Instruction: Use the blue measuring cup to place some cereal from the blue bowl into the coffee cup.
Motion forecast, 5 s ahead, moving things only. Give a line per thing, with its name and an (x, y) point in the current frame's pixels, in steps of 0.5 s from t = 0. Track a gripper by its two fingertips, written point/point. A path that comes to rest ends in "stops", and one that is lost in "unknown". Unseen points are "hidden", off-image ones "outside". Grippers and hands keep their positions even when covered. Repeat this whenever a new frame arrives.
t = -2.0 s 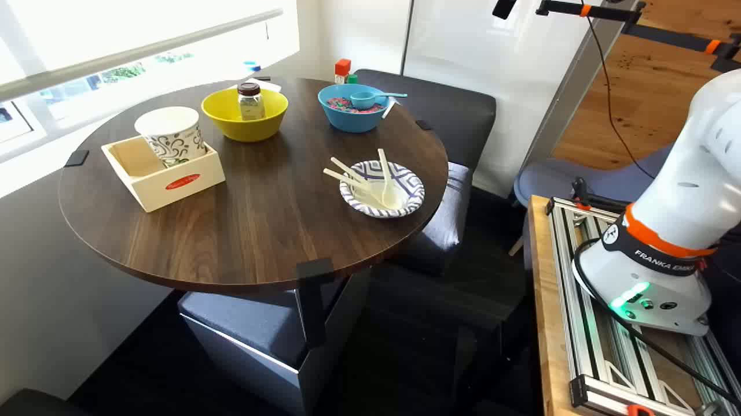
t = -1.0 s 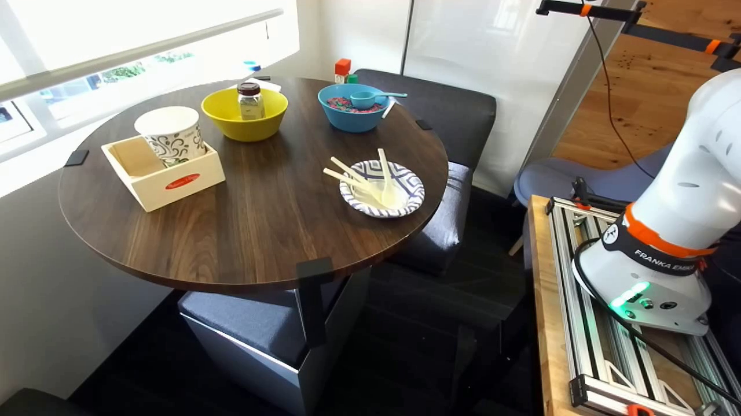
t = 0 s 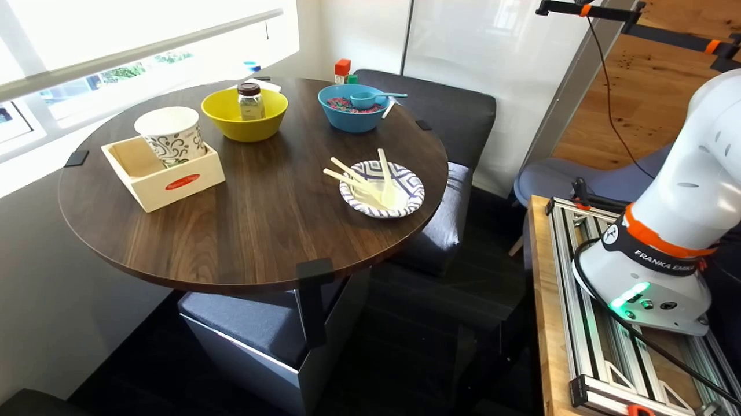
gripper: outside (480, 12)/(475, 2) (451, 69)/(447, 53) (452, 65)/(448, 43) (446, 83)/(438, 51) (433, 92)/(422, 60) (418, 101)/(407, 68) (410, 113)/(399, 82) (405, 110)/(399, 77) stops

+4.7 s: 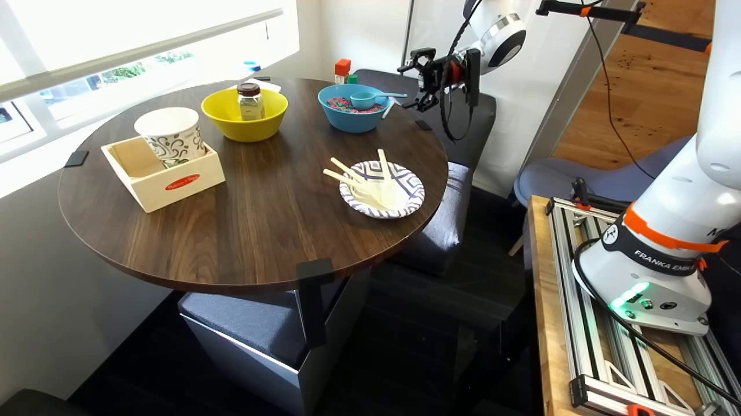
blue measuring cup: (369, 99) (369, 99) (369, 99) (369, 99) (369, 99) (369, 99) (369, 99) (368, 99) (368, 99) (368, 96) (371, 82)
gripper: (404, 108)/(399, 75) (400, 106)/(399, 74) (391, 99)/(392, 77) (390, 109)/(389, 89) (395, 112)/(393, 93) (400, 109)/(400, 86) (400, 103)/(401, 84) (397, 103)/(398, 80) (392, 99)/(392, 84) (391, 90)/(391, 87) (400, 77)/(400, 74)

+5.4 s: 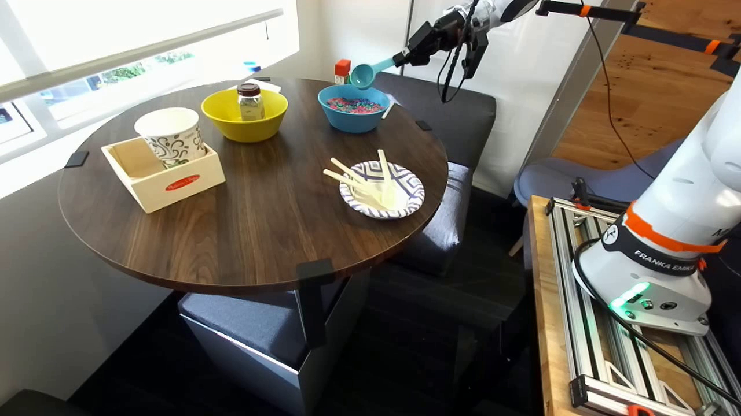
blue measuring cup: (369, 73) (369, 69) (369, 65) (369, 62) (369, 61) (370, 66) (367, 81) (363, 95) (361, 106) (367, 114) (372, 115)
blue bowl: (353, 109) (353, 109) (353, 109) (353, 109) (353, 109) (353, 109) (353, 109) (353, 110) (352, 114) (354, 125) (355, 126)
portion of colorful cereal: (353, 107) (353, 107) (353, 107) (353, 107) (353, 107) (353, 107) (353, 107) (353, 109) (354, 114) (358, 125) (365, 124)
gripper: (395, 66)/(395, 64) (386, 54)/(386, 53) (393, 62)/(393, 61) (396, 48)/(396, 48) (394, 49)/(395, 50) (394, 55)/(394, 56) (388, 74)/(388, 76) (384, 91)/(384, 94) (385, 106)/(385, 107) (393, 111)/(394, 111) (405, 108)/(406, 107)

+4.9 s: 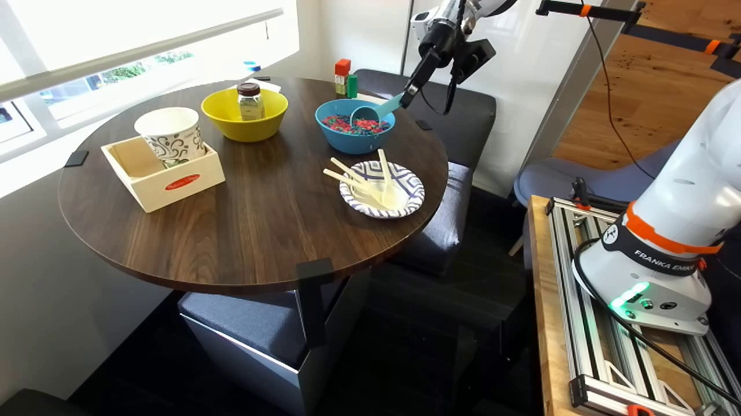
blue measuring cup: (372, 116) (373, 111) (373, 72) (390, 22) (390, 13) (361, 14) (326, 2) (290, 4) (232, 12) (201, 40) (190, 62)
portion of colorful cereal: (365, 125) (366, 119) (366, 74) (386, 16) (385, 6) (354, 11) hidden hidden (205, 18) (189, 48) (178, 73)
gripper: (404, 108)/(405, 107) (406, 103)/(407, 100) (403, 74)/(404, 70) (427, 28)/(429, 23) (428, 22)/(430, 16) (402, 14)/(404, 8) outside outside outside (242, 13)/(238, 7) (226, 34)/(222, 28)

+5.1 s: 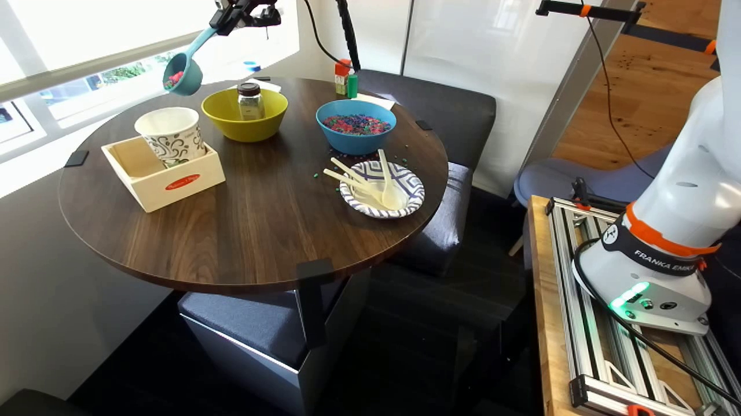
blue measuring cup: (188, 67) (180, 80) (180, 96) (175, 108) (172, 113) (165, 105) (158, 97) (162, 92) (172, 95) (185, 103) (178, 107)
portion of colorful cereal: (176, 79) (169, 93) (170, 109) (166, 121) (166, 125) (159, 114) (152, 109) (156, 105) (167, 109) (180, 117) (174, 121)
gripper: (223, 37)/(219, 32) (209, 48)/(205, 44) (204, 64)/(199, 61) (205, 81)/(200, 78) (194, 89)/(190, 88) (196, 79)/(193, 78) (189, 77)/(186, 77) (195, 69)/(192, 70) (211, 84)/(209, 85) (224, 87)/(223, 89) (219, 93)/(218, 95)

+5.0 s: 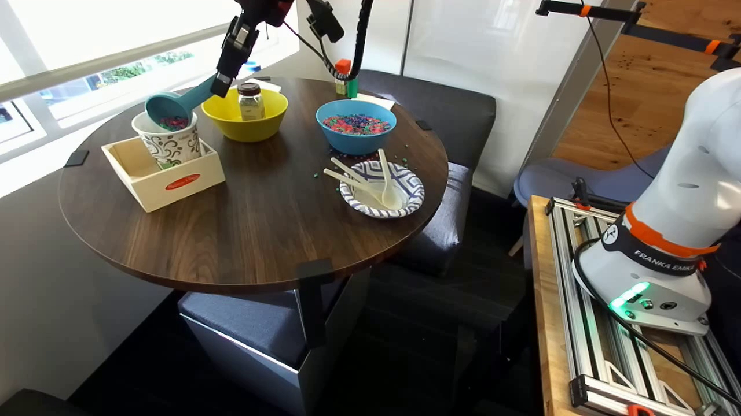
blue measuring cup: (178, 107) (176, 101) (173, 94) (160, 57) (181, 30) (265, 49) (333, 68) (356, 83) (368, 98) (364, 108) (362, 112)
gripper: (219, 93)/(218, 95) (210, 88)/(209, 90) (212, 83)/(212, 87) (201, 83)/(201, 86) outside (342, 20)/(343, 17) (368, 61)/(367, 58) (391, 68)/(390, 64) (399, 80)/(398, 77) (391, 87)/(389, 84) (389, 94)/(388, 92)

